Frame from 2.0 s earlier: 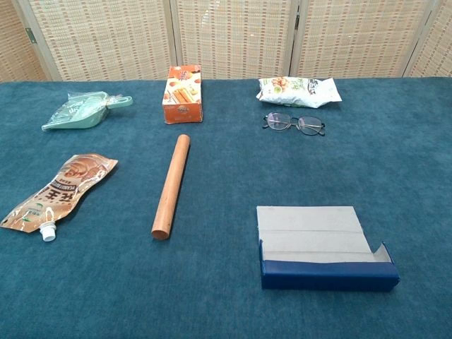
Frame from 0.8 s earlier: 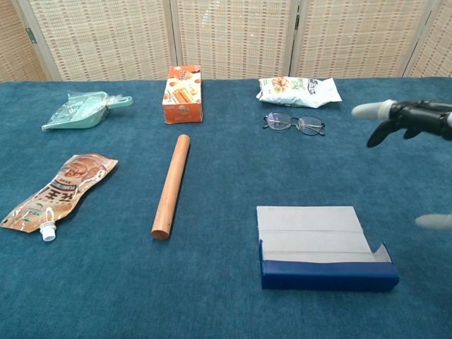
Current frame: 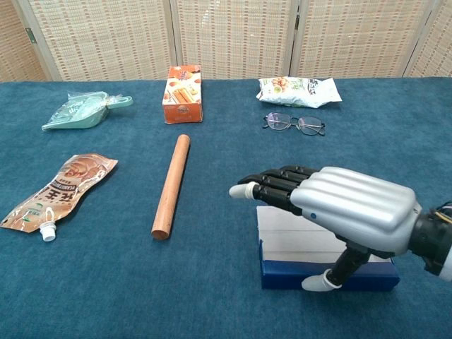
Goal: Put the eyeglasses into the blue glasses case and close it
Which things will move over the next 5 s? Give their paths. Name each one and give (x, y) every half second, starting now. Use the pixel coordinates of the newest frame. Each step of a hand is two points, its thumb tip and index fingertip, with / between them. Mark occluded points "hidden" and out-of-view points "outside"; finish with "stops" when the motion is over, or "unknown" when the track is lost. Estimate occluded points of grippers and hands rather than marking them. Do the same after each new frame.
blue glasses case: (323, 250) (324, 241) (331, 223) (343, 211) (334, 208) (309, 204) (298, 194) stops
silver five-fingered robot hand: (304, 285)/(232, 191) (275, 266)/(209, 184) (274, 211)/(220, 138) (303, 175)/(254, 105) (322, 203)/(261, 138) (278, 189)/(225, 129) (281, 163)/(232, 101) (308, 100)/(273, 46) (301, 120)/(285, 89) (302, 130)/(288, 107) (302, 135)/(294, 119)

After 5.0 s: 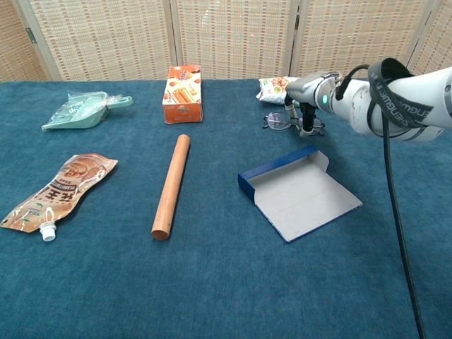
thin-framed eyeglasses: (294, 124) (287, 129) (289, 131) (283, 126) (282, 119) (306, 162) (311, 187) (307, 185) (307, 185) (304, 186) (297, 188)
silver five-fingered robot hand: (302, 135)/(294, 119) (290, 137)/(287, 124) (288, 130)/(287, 123) (283, 123)/(282, 117) (283, 114)/(281, 108) (309, 156)/(305, 150) (315, 182)/(311, 175) (318, 182)/(268, 128) (326, 174)/(275, 114) (344, 179)/(295, 119) (330, 177)/(283, 119)

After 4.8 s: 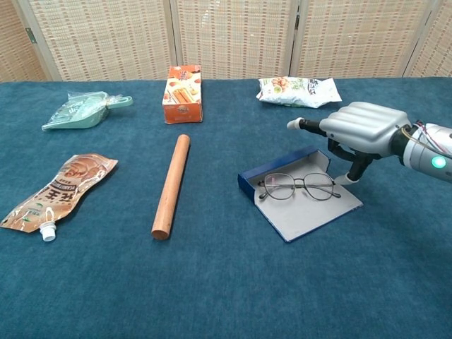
thin-framed eyeglasses: (299, 187) (292, 189) (291, 186) (290, 183) (290, 180) (290, 179) (286, 177) stops
silver five-fingered robot hand: (336, 181)/(290, 126) (321, 172)/(274, 109) (306, 174)/(252, 120) (291, 175)/(234, 125) (294, 177)/(243, 116) (320, 183)/(268, 124) (308, 175)/(260, 116) (325, 174)/(281, 117) (344, 190)/(308, 144) (349, 206)/(318, 166) (351, 211)/(320, 173)

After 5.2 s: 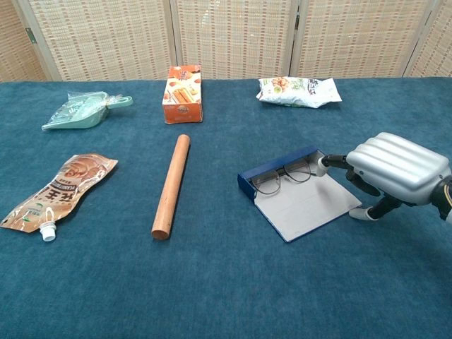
blue glasses case: (298, 194) (296, 193) (292, 190) (281, 184) (270, 176) (267, 174) (283, 184) (294, 192) (289, 190) stops
thin-framed eyeglasses: (283, 176) (282, 175) (277, 173) (267, 169) (260, 168) (260, 168) (275, 182) (285, 192) hidden hidden hidden
silver five-fingered robot hand: (351, 213)/(320, 174) (349, 213)/(317, 176) (344, 210)/(311, 173) (333, 201)/(302, 163) (313, 187)/(288, 158) (296, 183)/(291, 176) (320, 188)/(314, 182) (321, 177)/(315, 170) (302, 170)/(294, 162) (291, 163)/(265, 139) (302, 169)/(258, 126)

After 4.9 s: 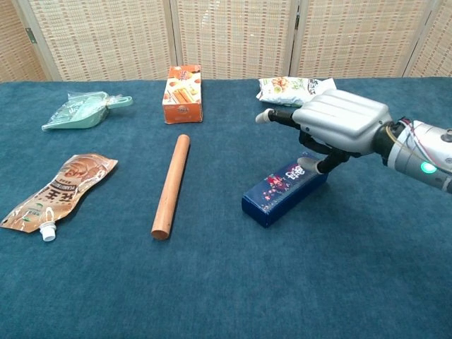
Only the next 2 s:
blue glasses case: (285, 189) (285, 189) (279, 182) stops
silver five-fingered robot hand: (299, 162)/(258, 119) (311, 196)/(261, 151) (302, 185)/(272, 158) (330, 159)/(291, 104) (429, 130)/(413, 68)

